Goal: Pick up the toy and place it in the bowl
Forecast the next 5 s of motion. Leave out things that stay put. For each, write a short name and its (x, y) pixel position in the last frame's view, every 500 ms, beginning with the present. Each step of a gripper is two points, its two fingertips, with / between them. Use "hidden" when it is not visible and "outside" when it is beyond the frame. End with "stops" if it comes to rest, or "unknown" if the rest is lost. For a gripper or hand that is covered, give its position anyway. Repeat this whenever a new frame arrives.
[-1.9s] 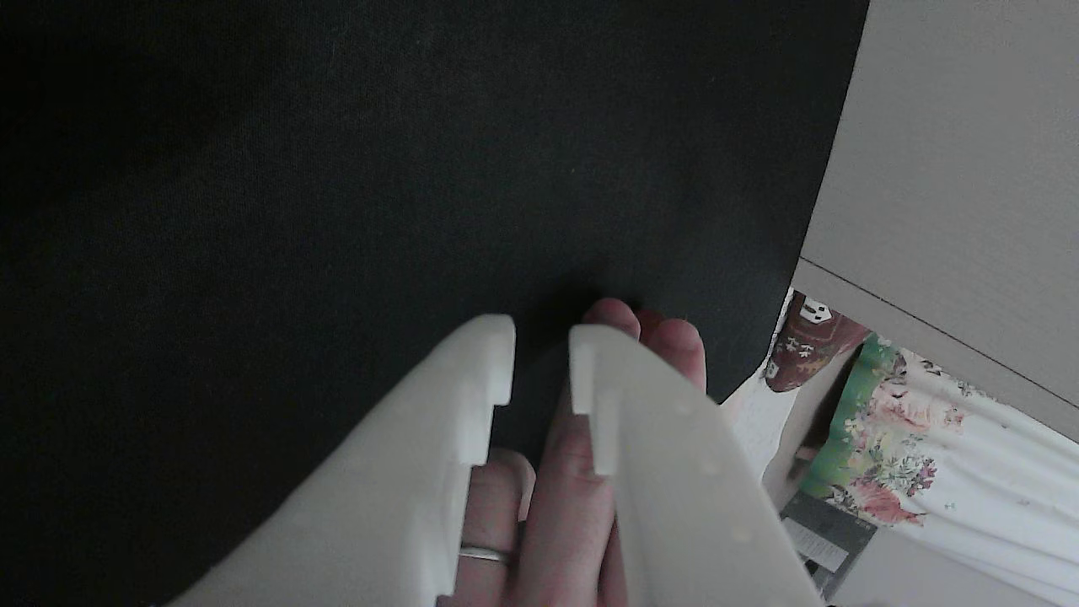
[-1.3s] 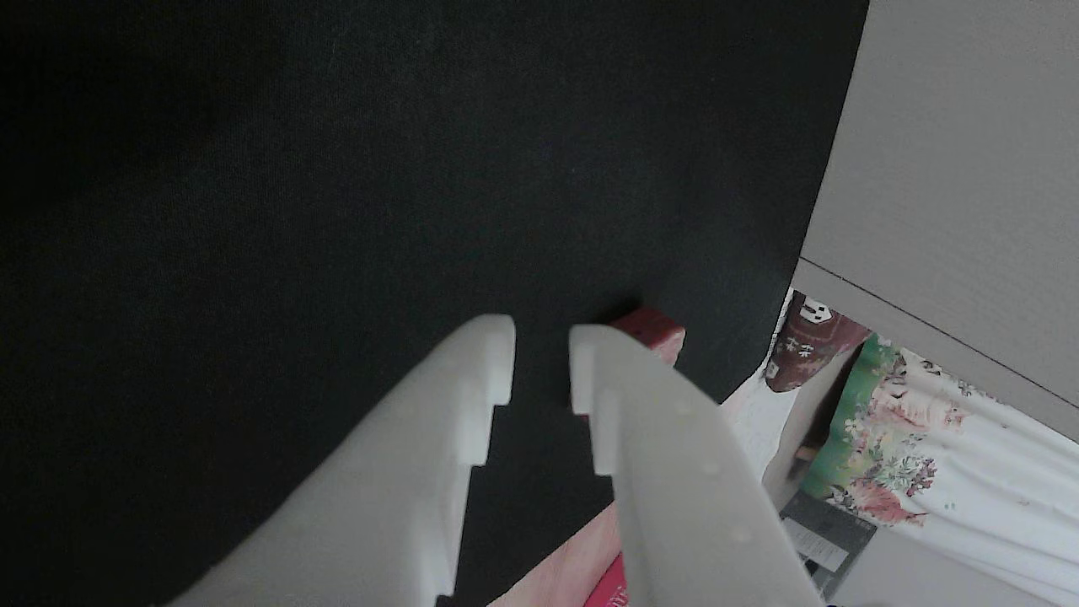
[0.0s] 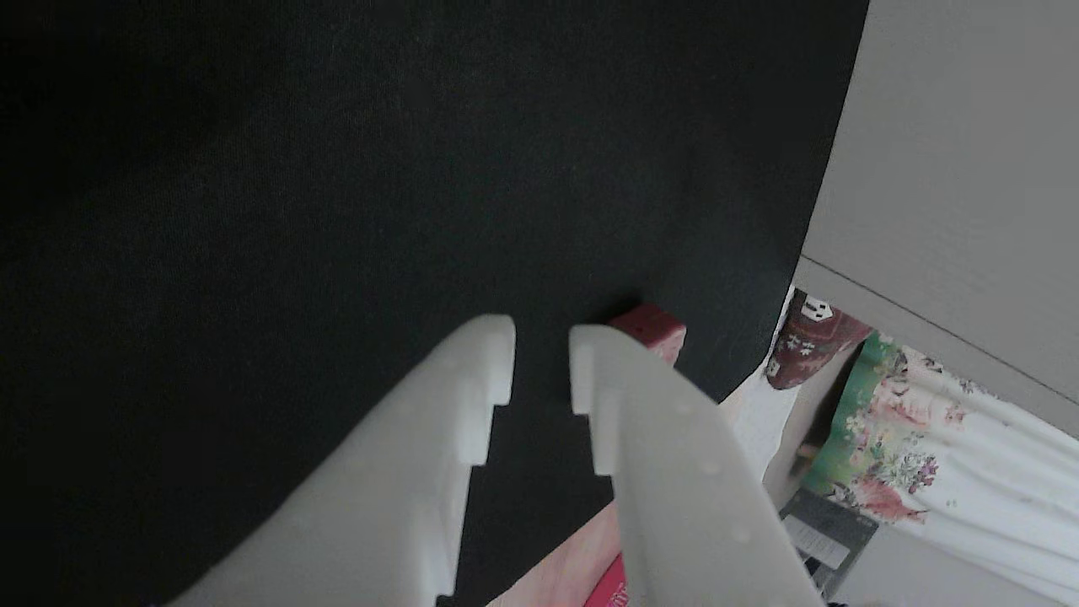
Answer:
pink meat-like toy block: (627, 361) (631, 352) (635, 344) (570, 283) (489, 210) (407, 136) (448, 198) (474, 247) (488, 244) (516, 227) (543, 209)

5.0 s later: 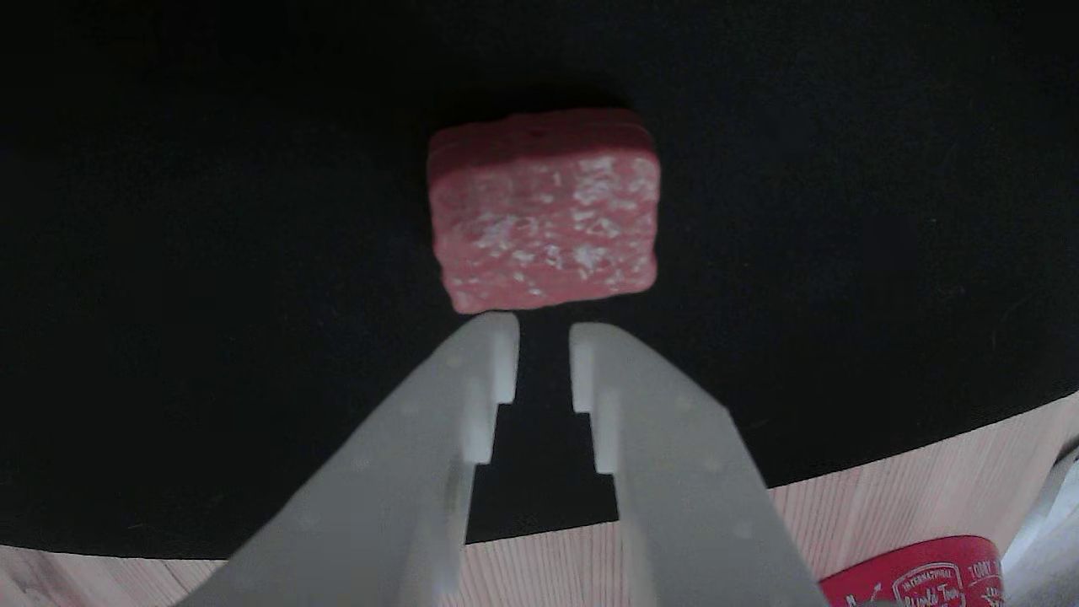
pink meat-like toy block: (543, 209) (552, 211) (598, 218) (646, 232) (689, 290) (731, 348) (733, 381) (647, 391) (647, 390) (644, 390) (642, 398)
white robot gripper: (502, 315)/(583, 327) (502, 315)/(678, 323) (502, 315)/(850, 329) (502, 315)/(858, 330) (502, 315)/(899, 338) (502, 315)/(940, 346) (502, 315)/(956, 349) (494, 314)/(801, 332) (494, 312)/(801, 332) (492, 314)/(797, 334) (491, 322)/(796, 344)

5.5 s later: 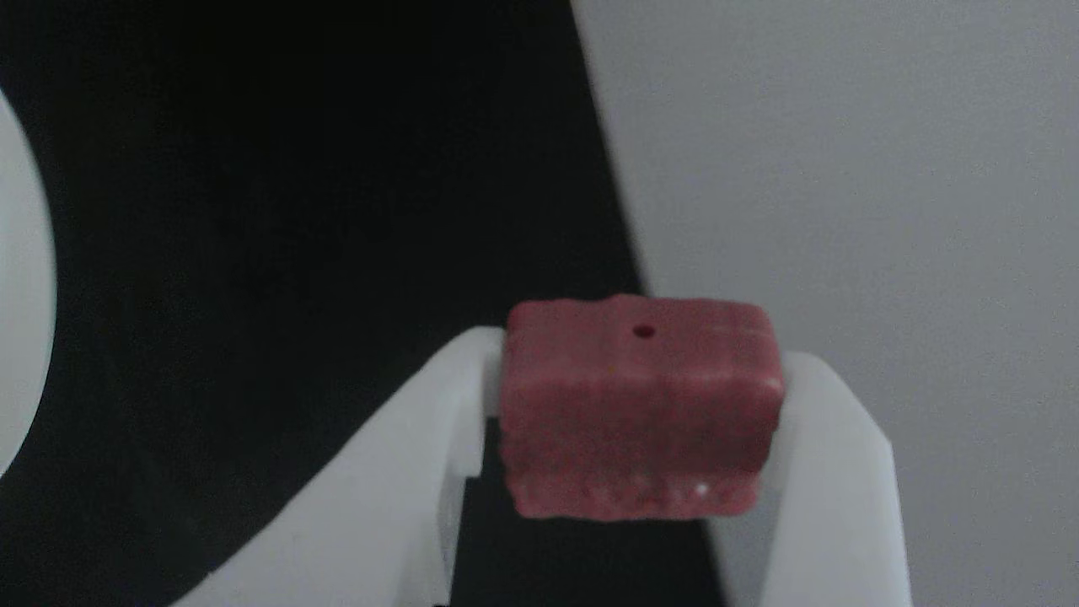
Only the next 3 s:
pink meat-like toy block: (641, 406) (634, 418) (634, 418) (563, 479) hidden hidden hidden
white robot gripper: (491, 330)/(794, 354) (486, 342)/(787, 369) (486, 341)/(787, 369) (492, 342)/(878, 373) (493, 342)/(781, 366) (495, 341)/(683, 360) (496, 341)/(585, 354)

